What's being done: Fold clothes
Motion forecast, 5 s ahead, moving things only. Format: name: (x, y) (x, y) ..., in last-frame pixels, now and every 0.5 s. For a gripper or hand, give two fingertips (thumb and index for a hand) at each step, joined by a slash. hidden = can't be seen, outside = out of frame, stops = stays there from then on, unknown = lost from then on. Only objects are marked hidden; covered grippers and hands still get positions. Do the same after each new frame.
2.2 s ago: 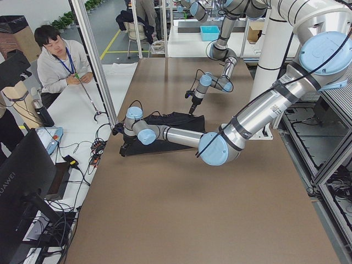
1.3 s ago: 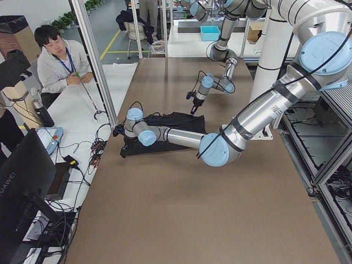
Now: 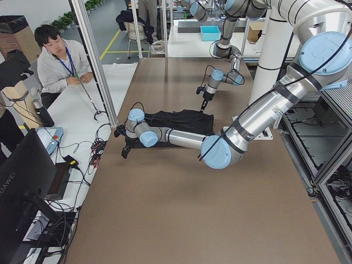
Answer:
left gripper: (123, 157)/(125, 158) (123, 157)/(125, 158) (123, 157)/(125, 158) (123, 157)/(125, 158) (123, 157)/(126, 159) (124, 157)/(126, 159) (124, 157)/(127, 159) (124, 156)/(127, 158) (125, 153)/(127, 155) (132, 150)/(135, 152) (161, 148)/(164, 150)
right gripper: (200, 111)/(202, 112) (202, 114)/(205, 114) (205, 116)/(208, 117) (207, 119)/(210, 119) (206, 117)/(209, 118) (205, 115)/(208, 116) (207, 111)/(209, 112) (206, 109)/(208, 109) (202, 109)/(204, 109) (197, 108)/(200, 108) (196, 107)/(199, 108)

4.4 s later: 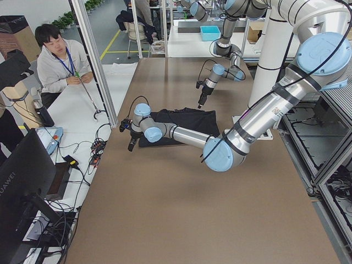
left gripper: (129, 150)/(131, 152) (158, 148)/(161, 150) (187, 146)/(190, 149) (210, 145)/(213, 147) (221, 143)/(223, 146) (221, 141)/(223, 144) (220, 140)/(222, 142) (219, 139)/(220, 140) stops

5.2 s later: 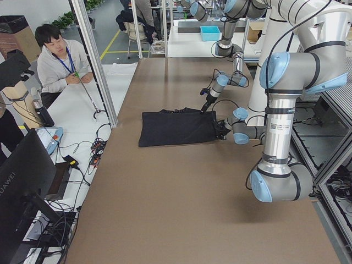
black T-shirt: (179, 128) (179, 128) (180, 127) (180, 127) (183, 124) (184, 122) (178, 122) (173, 121) (169, 123) stops
green-handled reacher tool: (89, 95) (89, 95) (89, 95) (89, 95) (89, 95) (88, 92) (86, 87) (84, 81) (83, 79) (83, 81) (84, 85)
left gripper: (218, 138)/(219, 139) (218, 138)/(219, 139) (218, 137)/(220, 138) (219, 135)/(220, 136) (219, 131)/(220, 132) (210, 127)/(212, 128) (191, 125)/(193, 127) (173, 123)/(174, 125) (160, 128)/(162, 129) (155, 134)/(157, 135) (157, 133)/(159, 134)
right gripper: (201, 112)/(204, 113) (202, 112)/(204, 113) (203, 110)/(205, 111) (205, 108)/(207, 109) (210, 103)/(212, 105) (208, 100)/(210, 101) (196, 99)/(198, 100) (184, 98)/(186, 99) (173, 101)/(175, 103) (168, 106)/(170, 107) (172, 106)/(174, 107)

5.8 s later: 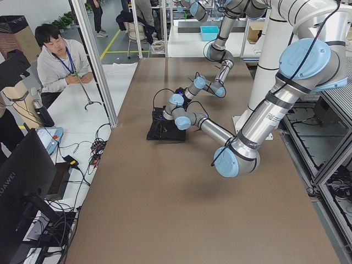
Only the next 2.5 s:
green-handled reacher tool: (86, 92) (88, 95) (88, 95) (85, 97) (81, 99) (77, 101)
left gripper: (159, 133)/(162, 134) (159, 133)/(162, 134) (159, 133)/(162, 134) (156, 147)/(159, 149) (150, 172)/(153, 173) (144, 196)/(147, 198)
right gripper: (178, 107)/(180, 108) (167, 104)/(170, 105) (159, 105)/(161, 106) (157, 98)/(160, 100) (161, 87)/(164, 87) (165, 75)/(168, 75)
hand on the left: (76, 76)/(81, 80) (76, 75)/(80, 79) (76, 75)/(80, 79) (71, 78)/(75, 82) (64, 83)/(67, 88) (57, 88)/(59, 93)

